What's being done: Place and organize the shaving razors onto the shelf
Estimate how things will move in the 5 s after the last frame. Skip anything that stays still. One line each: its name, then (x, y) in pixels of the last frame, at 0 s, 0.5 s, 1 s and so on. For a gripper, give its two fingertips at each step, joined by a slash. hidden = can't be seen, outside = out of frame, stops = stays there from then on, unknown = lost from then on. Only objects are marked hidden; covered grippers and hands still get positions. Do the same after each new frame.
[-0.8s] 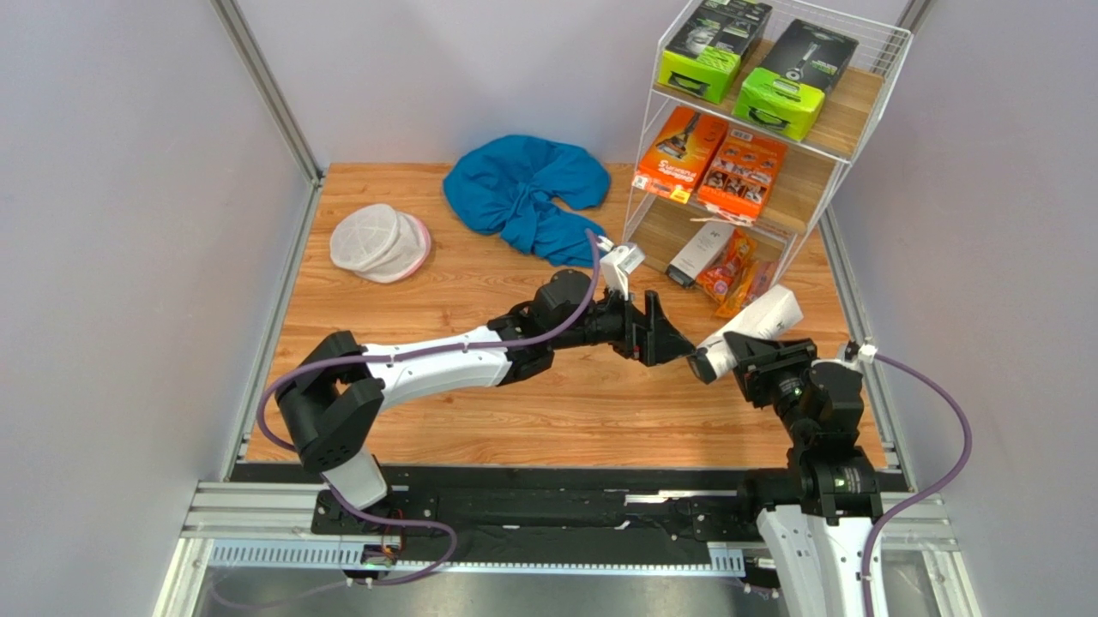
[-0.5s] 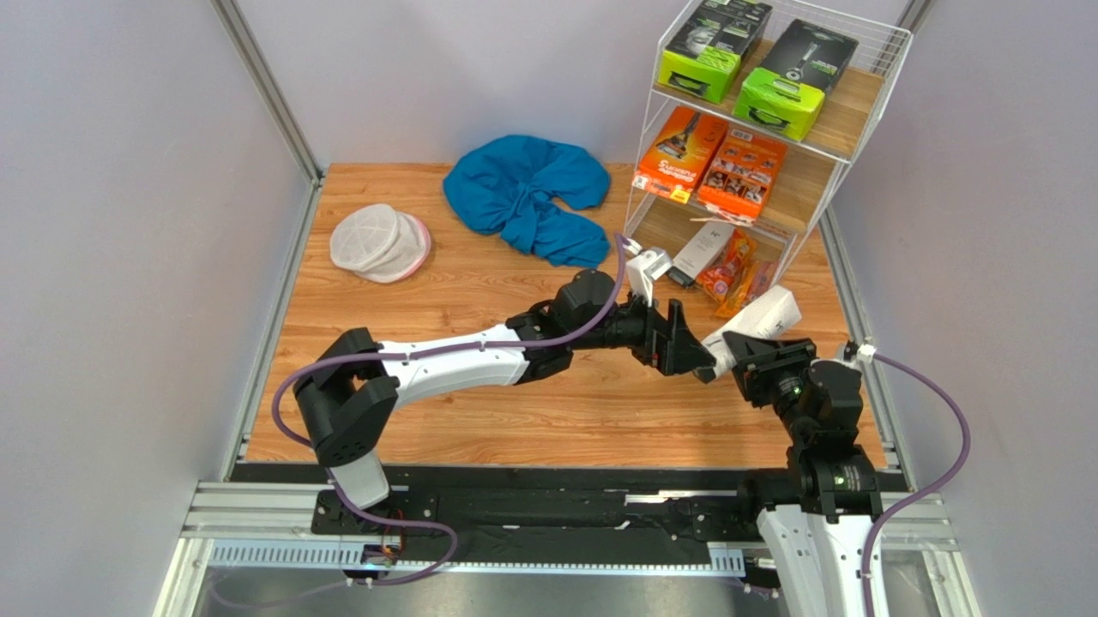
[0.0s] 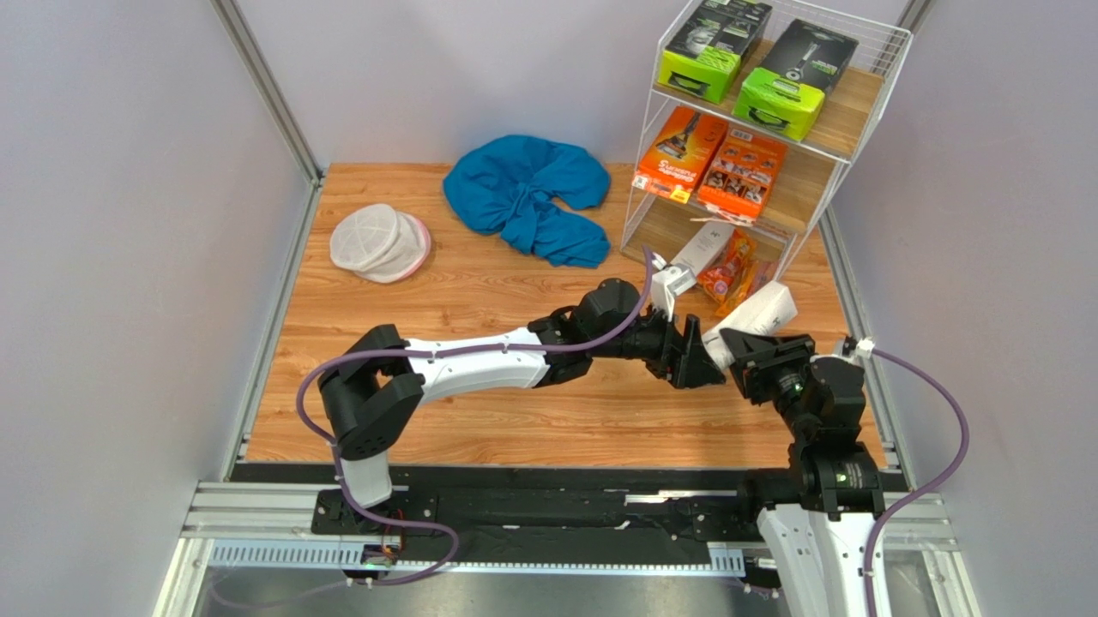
white razor box: (743, 329) (741, 326) (736, 322) (649, 290) (648, 260) (660, 237) (666, 230) (667, 228) (663, 231) stops
robot's left gripper: (703, 363)/(725, 379) (708, 366)/(721, 376) (705, 359)/(716, 366) (632, 327)/(641, 325) (642, 303)/(648, 298) (657, 266)/(663, 261) (661, 262)/(667, 255) (661, 258)/(672, 247) (646, 271)/(665, 250) (629, 288)/(653, 271) (605, 252)/(640, 257)
robot's right gripper: (724, 332)/(725, 345) (722, 331)/(723, 345) (716, 320)/(722, 360) (734, 323)/(745, 361) (734, 327)/(748, 366) (737, 326)/(751, 364) (739, 325)/(753, 363) (739, 325)/(754, 363) (740, 326)/(754, 363) (739, 327)/(754, 363) (738, 319)/(760, 354)

